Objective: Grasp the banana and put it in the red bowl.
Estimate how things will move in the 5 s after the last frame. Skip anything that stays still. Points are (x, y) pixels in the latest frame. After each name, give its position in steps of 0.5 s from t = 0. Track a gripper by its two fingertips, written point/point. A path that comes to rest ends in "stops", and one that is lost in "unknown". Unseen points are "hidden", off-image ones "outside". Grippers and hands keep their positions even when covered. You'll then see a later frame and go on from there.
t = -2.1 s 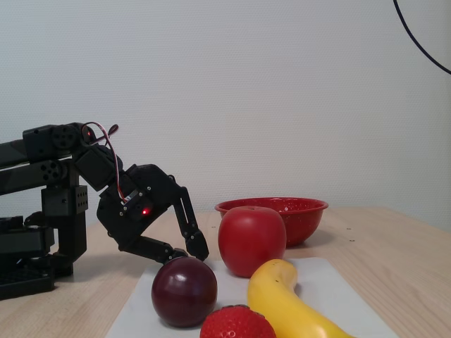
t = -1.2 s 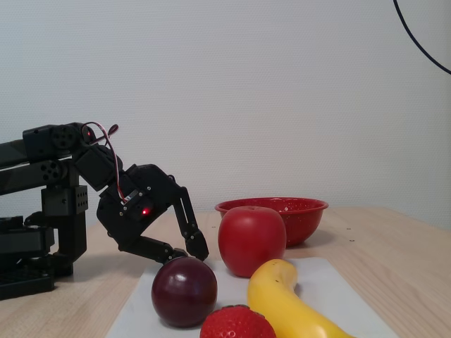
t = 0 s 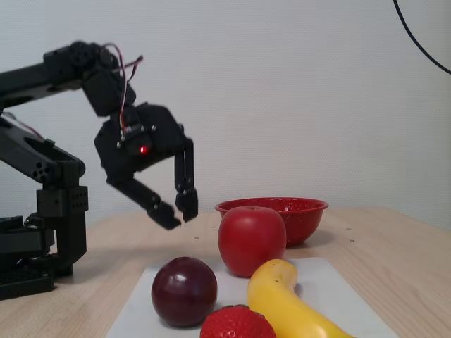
yellow banana: (289, 305) (289, 305) (289, 305) (289, 305) (289, 305) (289, 305) (289, 305) (289, 305) (290, 305) (288, 303) (286, 296)
dark purple plum: (184, 292) (184, 292) (184, 292) (184, 292) (184, 292) (181, 291) (173, 290) (161, 289) stops
black robot gripper: (175, 227)/(188, 221) (198, 210)/(212, 205) (209, 216)/(235, 212) (216, 238)/(259, 231) (221, 261)/(279, 252) (226, 284)/(297, 271) (221, 303)/(307, 290) (214, 318)/(315, 305) (227, 322)/(319, 312) (240, 315)/(313, 309) (240, 301)/(306, 295)

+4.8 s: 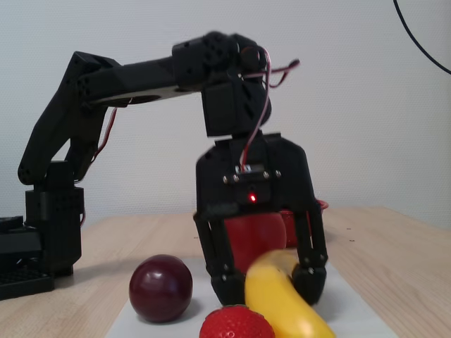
yellow banana: (283, 300) (290, 289) (268, 186) (264, 143) (268, 116) (281, 137) (278, 183) (265, 191) (258, 196) stops
black robot gripper: (237, 310)/(307, 303) (243, 288)/(305, 283) (225, 208)/(283, 183) (229, 171)/(272, 138) (240, 147)/(269, 111) (254, 162)/(275, 137) (248, 193)/(268, 176) (248, 174)/(261, 163) (242, 151)/(251, 144) (230, 139)/(239, 131) (222, 166)/(232, 156)

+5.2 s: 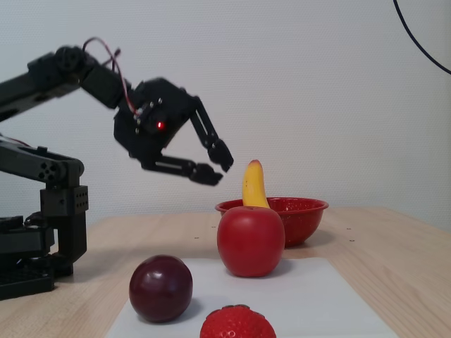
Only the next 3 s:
red apple: (251, 241) (261, 240) (272, 238) (262, 240) stops
black robot gripper: (218, 181)/(228, 170) (233, 214)/(240, 204) (231, 237)/(238, 227) (192, 270)/(202, 265) stops

